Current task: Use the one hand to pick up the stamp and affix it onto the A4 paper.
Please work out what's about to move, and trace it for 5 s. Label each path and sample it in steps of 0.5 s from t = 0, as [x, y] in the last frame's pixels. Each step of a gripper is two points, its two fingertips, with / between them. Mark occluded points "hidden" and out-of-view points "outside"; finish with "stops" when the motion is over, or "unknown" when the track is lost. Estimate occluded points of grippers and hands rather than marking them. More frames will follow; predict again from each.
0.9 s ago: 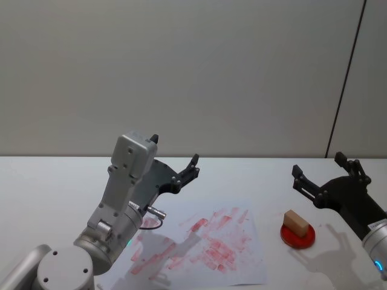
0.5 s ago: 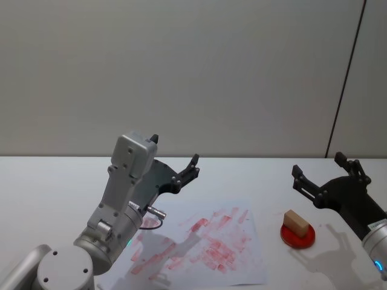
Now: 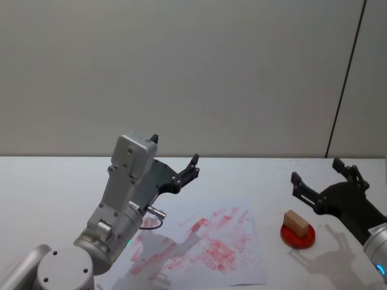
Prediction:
wooden block stamp: [296, 223] [296, 223] [296, 223] [296, 223] [296, 223] [292, 215] [277, 208] [262, 215] [250, 229] [252, 224] [257, 216]
robot's right gripper: [295, 176]/[334, 162] [294, 203]/[328, 186] [290, 215]/[321, 196] [284, 225]/[311, 205] [289, 228]/[303, 217] [293, 223]/[299, 218] [278, 210]/[284, 205] [258, 220]/[264, 214] [248, 234]/[254, 229] [245, 240]/[251, 234] [245, 239]/[250, 233]

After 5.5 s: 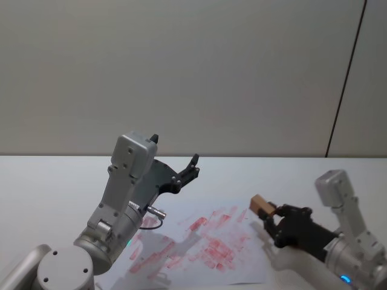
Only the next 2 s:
wooden block stamp: [262, 207] [277, 211] [291, 214] [299, 220] [298, 226]
robot's right gripper: [262, 212]/[268, 207] [285, 208]/[292, 203] [297, 216]/[303, 211] [298, 223]/[305, 218] [294, 230]/[308, 220]

